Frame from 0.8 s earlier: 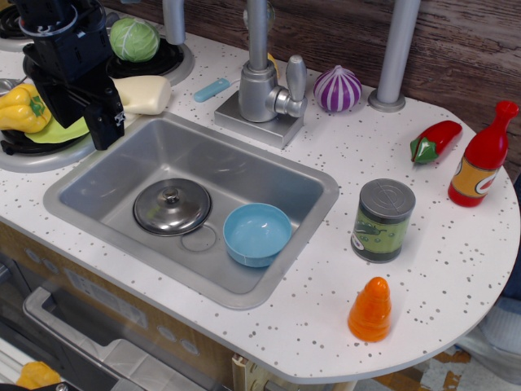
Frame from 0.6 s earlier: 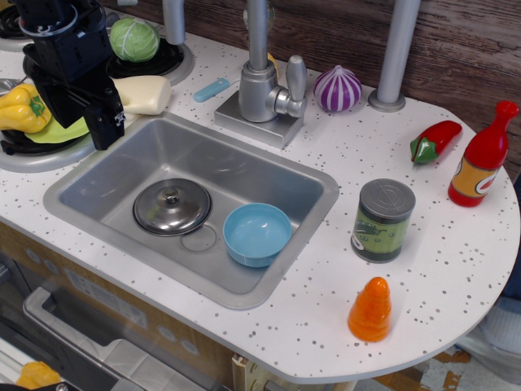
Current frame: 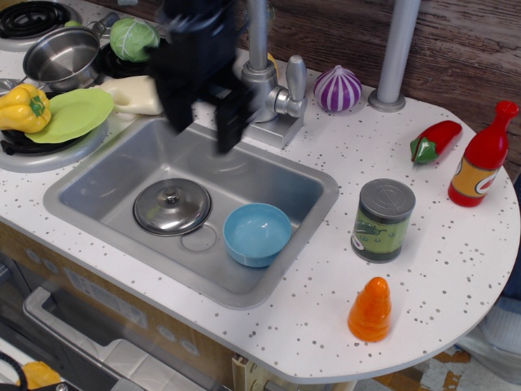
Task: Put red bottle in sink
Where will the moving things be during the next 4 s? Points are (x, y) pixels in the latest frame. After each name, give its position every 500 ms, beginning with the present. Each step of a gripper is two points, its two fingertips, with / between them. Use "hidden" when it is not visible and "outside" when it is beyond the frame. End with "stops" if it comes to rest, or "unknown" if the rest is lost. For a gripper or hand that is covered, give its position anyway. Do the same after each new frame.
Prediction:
red bottle with yellow label: (481, 159) (481, 159) (481, 159) (481, 159) (481, 159) (481, 159) (482, 159) (435, 141) (315, 125)
black gripper: (180, 132)/(224, 152) (300, 86)/(359, 105) (356, 94)/(413, 114) (413, 101)/(467, 122) (470, 108)/(519, 130) (477, 118)/(519, 141) (481, 126)/(515, 140) (436, 101)/(467, 112) (315, 75)/(345, 86)

